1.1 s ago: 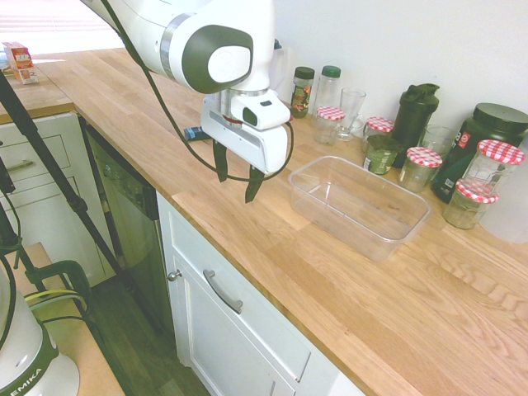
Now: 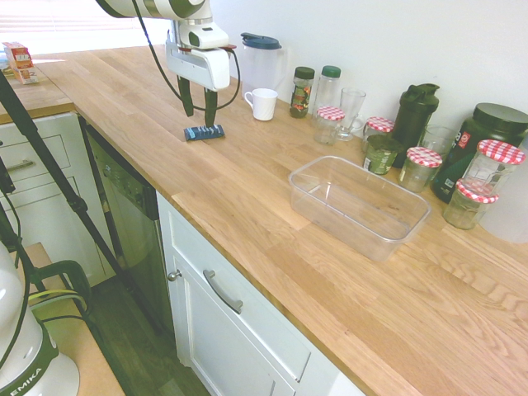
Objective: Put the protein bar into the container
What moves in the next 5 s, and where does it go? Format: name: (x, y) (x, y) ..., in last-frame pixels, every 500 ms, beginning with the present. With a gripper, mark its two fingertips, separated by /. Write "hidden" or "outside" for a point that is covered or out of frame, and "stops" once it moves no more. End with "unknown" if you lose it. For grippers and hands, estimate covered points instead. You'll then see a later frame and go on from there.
blue protein bar: (204, 133) (204, 133) (204, 133) (204, 133) (203, 132) (202, 132) (202, 132) (203, 132) (215, 130) (249, 127) (293, 134)
gripper: (212, 125)/(193, 114) (200, 114)/(187, 103) (212, 120)/(200, 110) (219, 129)/(206, 119) (222, 135)/(208, 125) (223, 135)/(209, 125) (221, 134)/(209, 126) (217, 132)/(212, 128) (229, 131)/(224, 128) (264, 118)/(257, 114) (319, 132)/(312, 128)

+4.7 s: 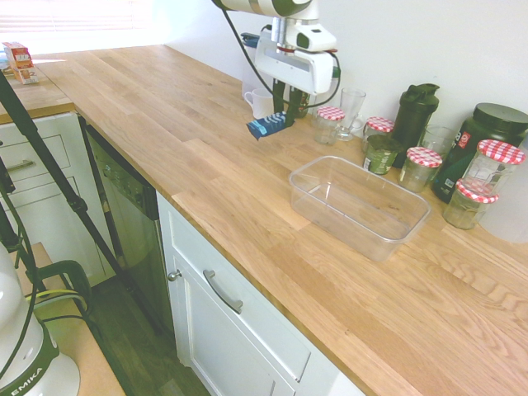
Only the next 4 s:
blue protein bar: (269, 125) (315, 142) (333, 162) (345, 178) (347, 189) (347, 197) (346, 199) (344, 206) (342, 214)
gripper: (288, 123)/(281, 119) (338, 142)/(330, 136) (361, 163)/(352, 157) (367, 177)/(357, 170) (368, 186)/(359, 179) (368, 195)/(359, 188) (367, 199)/(358, 192) (367, 195)/(358, 188) (367, 194)/(353, 183)

